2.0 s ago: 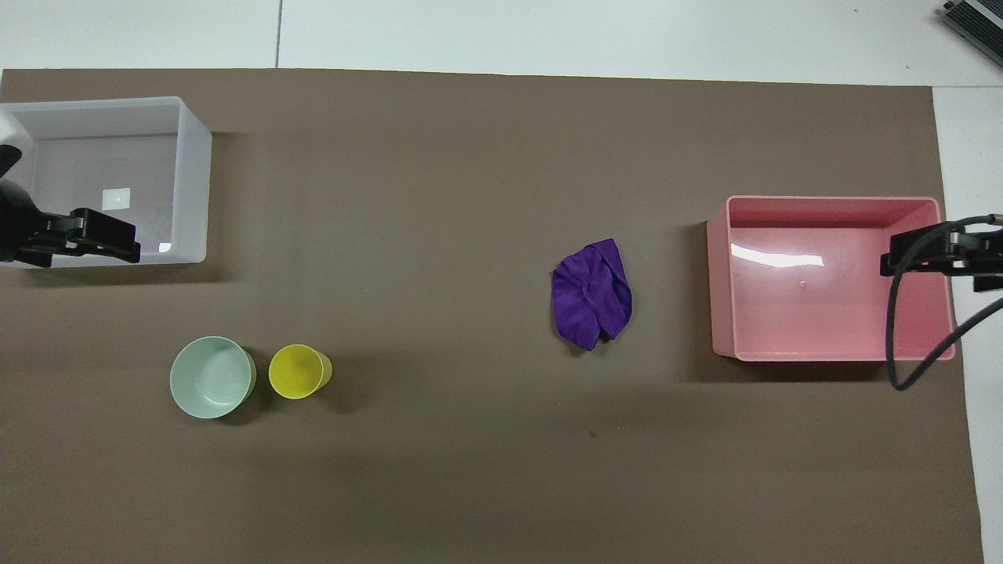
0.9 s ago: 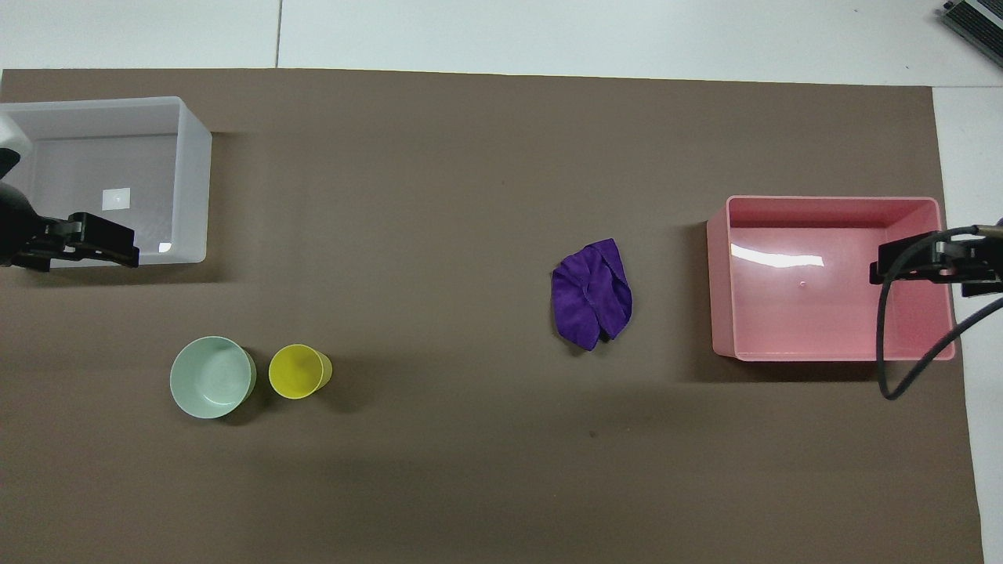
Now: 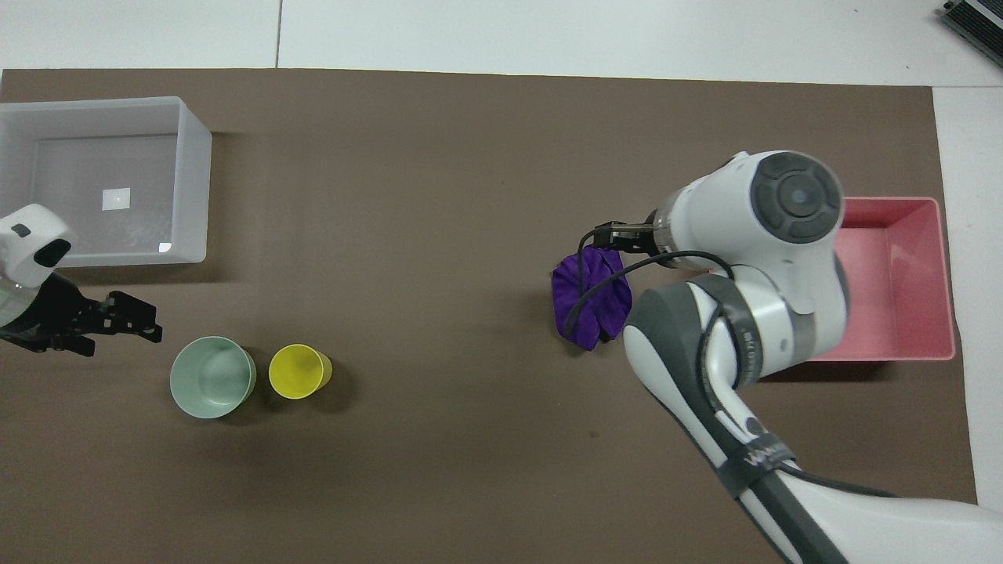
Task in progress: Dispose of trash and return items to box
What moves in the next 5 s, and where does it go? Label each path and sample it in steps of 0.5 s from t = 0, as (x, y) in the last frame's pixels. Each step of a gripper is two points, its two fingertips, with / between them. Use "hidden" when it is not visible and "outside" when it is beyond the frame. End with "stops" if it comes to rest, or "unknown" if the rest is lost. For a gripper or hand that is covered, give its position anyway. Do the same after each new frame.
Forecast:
pale green bowl: (213, 378) (213, 378) (212, 379) (192, 378) (66, 273) (43, 184) (61, 181) (128, 195) stops
crumpled purple cloth: (592, 295) (592, 295) (592, 295) (591, 284) (685, 260) (831, 258) (804, 280) (785, 291) stops
robot's left gripper: (151, 330)/(86, 344) (182, 377)/(132, 384) (193, 390)/(180, 392) (152, 374)/(150, 375) (29, 273)/(27, 274) (14, 190)/(12, 191) (50, 202)/(49, 202) (107, 208)/(95, 212) (113, 181)/(61, 195) (162, 267)/(102, 274) (262, 351)/(207, 352)
robot's right gripper: (676, 247)/(615, 242) (621, 276)/(566, 275) (609, 287)/(583, 287) (599, 269)/(593, 269) (706, 250)/(699, 249) (856, 249)/(849, 249) (812, 274)/(804, 274) (839, 264)/(786, 261) (866, 247)/(795, 239) (961, 258)/(875, 245) outside/(938, 288)

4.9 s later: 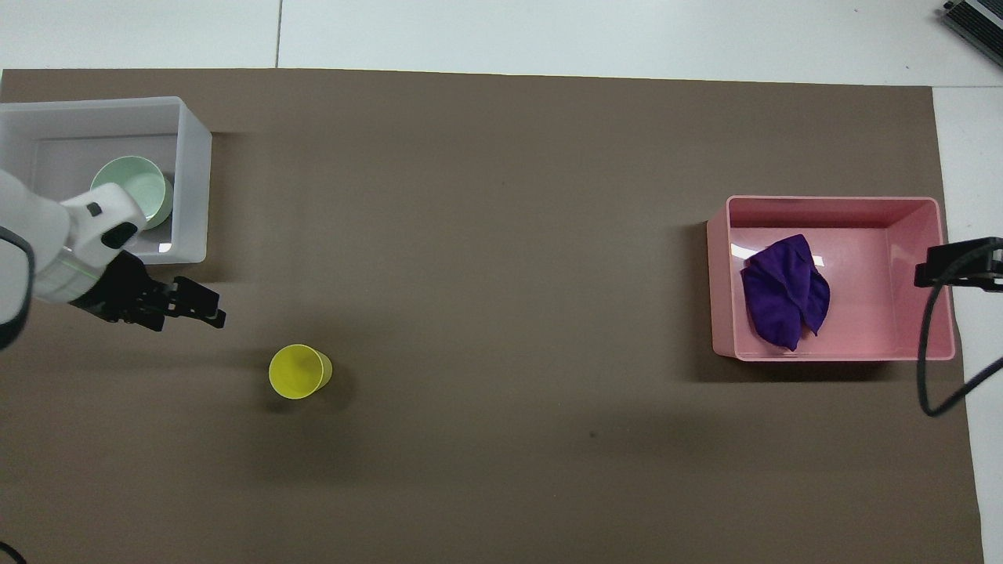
yellow cup: (299, 371) (299, 371) (295, 370) (197, 327) (85, 241) (90, 195) (119, 200) stops
robot's left gripper: (247, 337)/(192, 340) (283, 373)/(234, 373) (274, 376)/(271, 376) (198, 337)/(195, 338) (24, 257)/(21, 258) (66, 205)/(64, 206) (96, 213)/(92, 215) (105, 188)/(63, 212) (43, 213)/outside (57, 264)/outside (65, 287)/outside
robot's right gripper: outside/(938, 287) (996, 305)/(905, 289) (989, 305)/(899, 294) (986, 306)/(897, 295) (986, 307)/(896, 296) (986, 307)/(896, 296) (986, 307)/(896, 296) (986, 307)/(896, 296) (986, 307)/(896, 296) (998, 310)/(906, 298) (999, 309)/(907, 298)

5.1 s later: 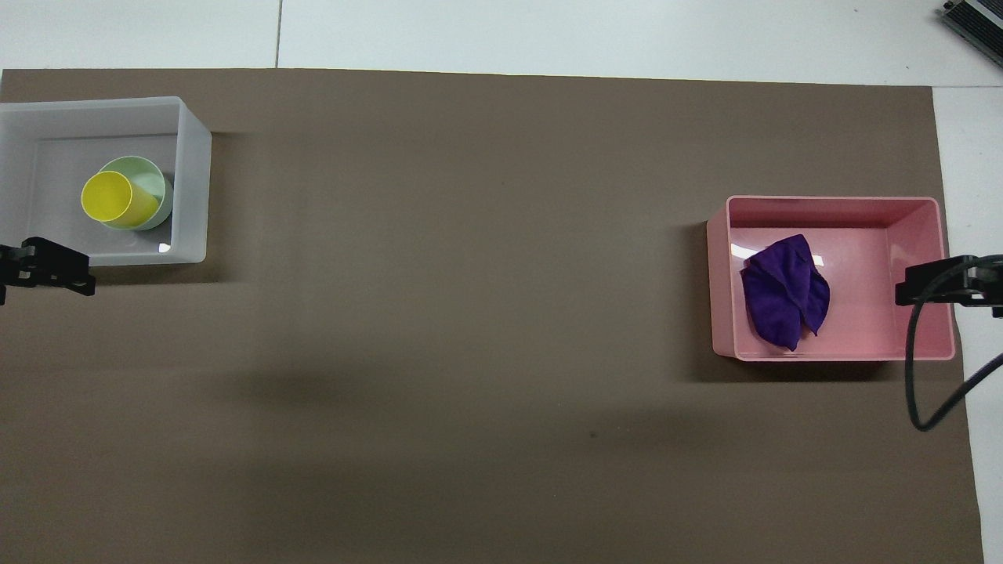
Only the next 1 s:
robot's left gripper: (83, 285)/outside (107, 263)/(22, 269) (98, 263)/(12, 269)

